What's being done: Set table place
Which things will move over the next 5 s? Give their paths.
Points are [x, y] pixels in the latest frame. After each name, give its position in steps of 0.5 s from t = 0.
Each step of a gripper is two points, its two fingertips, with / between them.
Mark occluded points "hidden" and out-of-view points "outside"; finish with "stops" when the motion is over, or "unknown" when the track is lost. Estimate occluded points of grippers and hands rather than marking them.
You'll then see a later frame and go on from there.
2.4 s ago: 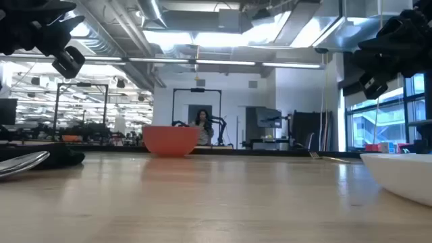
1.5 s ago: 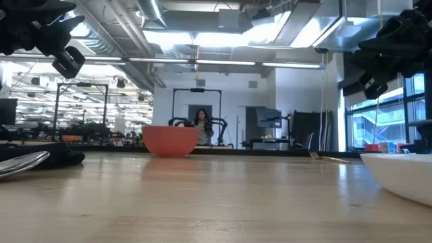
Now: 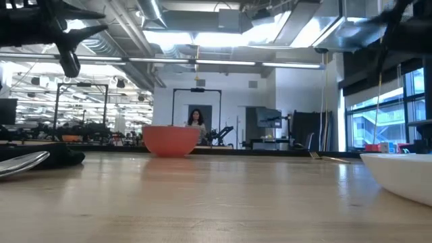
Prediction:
white plate: [408, 177] [408, 177] [408, 177] [408, 177] [408, 177] [408, 177] [397, 171] [371, 156] [344, 140] [289, 148] [234, 156]
robot's left gripper: [108, 23]/[105, 15] outside outside outside outside outside outside outside outside outside outside
robot's right gripper: [346, 17]/[342, 29] outside outside outside [368, 49]/[366, 54] [413, 120]/[411, 124] outside outside [378, 115]/[378, 115] [270, 77]/[270, 77] [267, 136]/[267, 136]

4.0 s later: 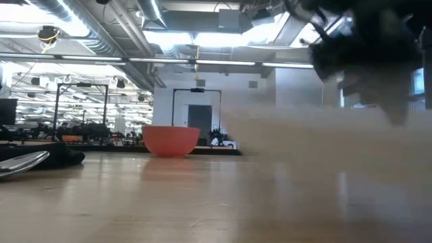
white plate: [344, 140] [289, 148] [234, 156] [205, 162] [198, 163] [192, 163] [188, 163] stops
red bowl: [171, 140] [171, 140] [171, 140] [171, 140] [171, 140] [171, 140] [171, 140] [171, 140] [171, 140] [171, 131] [171, 106]
robot's left gripper: outside outside outside outside outside [153, 19]/[158, 3] [173, 68]/[178, 58] [185, 111]/[191, 107] [180, 132]/[186, 131] [175, 138]/[182, 137] [173, 141]/[174, 141]
robot's right gripper: [378, 115]/[378, 115] [270, 77]/[270, 77] [267, 136]/[267, 136] [264, 159]/[266, 160] [247, 132]/[252, 135] [230, 37]/[234, 44] outside outside outside outside outside

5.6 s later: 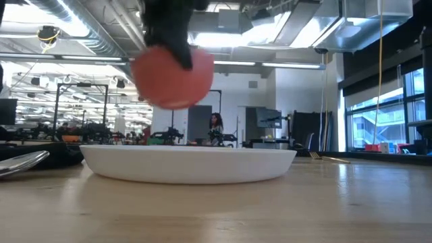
red bowl: [172, 77] [181, 91] [201, 114] [192, 126] [191, 130] stops
robot's left gripper: [191, 68]/[191, 68] [203, 88]/[203, 88] [212, 121]/[212, 121] [217, 131]/[217, 131] [211, 138]/[215, 137] [231, 63]/[239, 55] [208, 7]/[212, 1] outside outside outside outside
robot's right gripper: outside outside outside outside outside outside outside [326, 42]/[331, 43] [327, 116]/[333, 116] [329, 141]/[336, 142] [327, 143]/[334, 144]

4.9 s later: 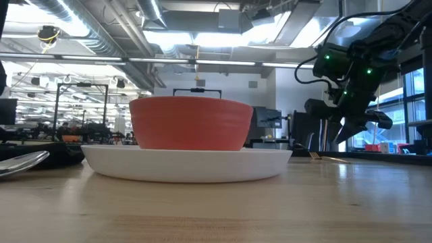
gold fork: [329, 158] [329, 158] [328, 158] [323, 142] [324, 106] [331, 101] [329, 141] [329, 164] [329, 169] stops
robot's right gripper: [328, 142]/[335, 143] [325, 155]/[332, 156] [324, 163]/[330, 163] [319, 153]/[320, 153] [317, 78]/[318, 79] [323, 102]/[325, 102] [328, 144]/[329, 144] [322, 163]/[323, 162] [314, 170]/[326, 170] [305, 81]/[322, 81] outside

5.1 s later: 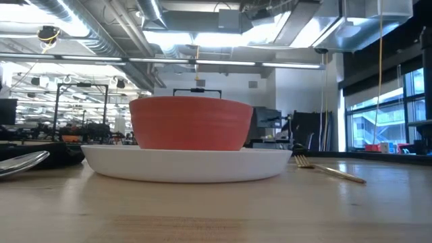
silver spoon: [20, 164] [20, 164] [20, 164] [20, 164] [21, 164] [24, 165] [30, 80] hidden [148, 43] [129, 83] [138, 96]
robot's left gripper: outside outside outside outside outside outside outside outside [126, 25]/[127, 24] [144, 94]/[144, 94] [148, 105]/[150, 104]

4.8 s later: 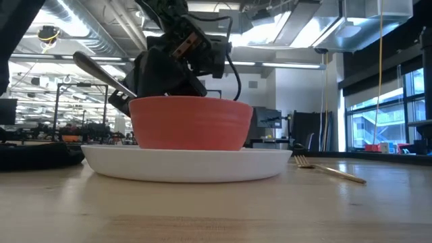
silver spoon: [132, 95] [149, 99] [140, 107] stops
robot's left gripper: [143, 104]/[144, 102] [163, 108]/[166, 104] [175, 105]/[183, 97] [219, 16]/[219, 12] outside outside outside outside outside [134, 34]/[134, 34] [128, 53]/[128, 53]
robot's right gripper: outside outside outside outside outside outside outside outside outside [291, 25]/[290, 39] [306, 38]/[303, 51]

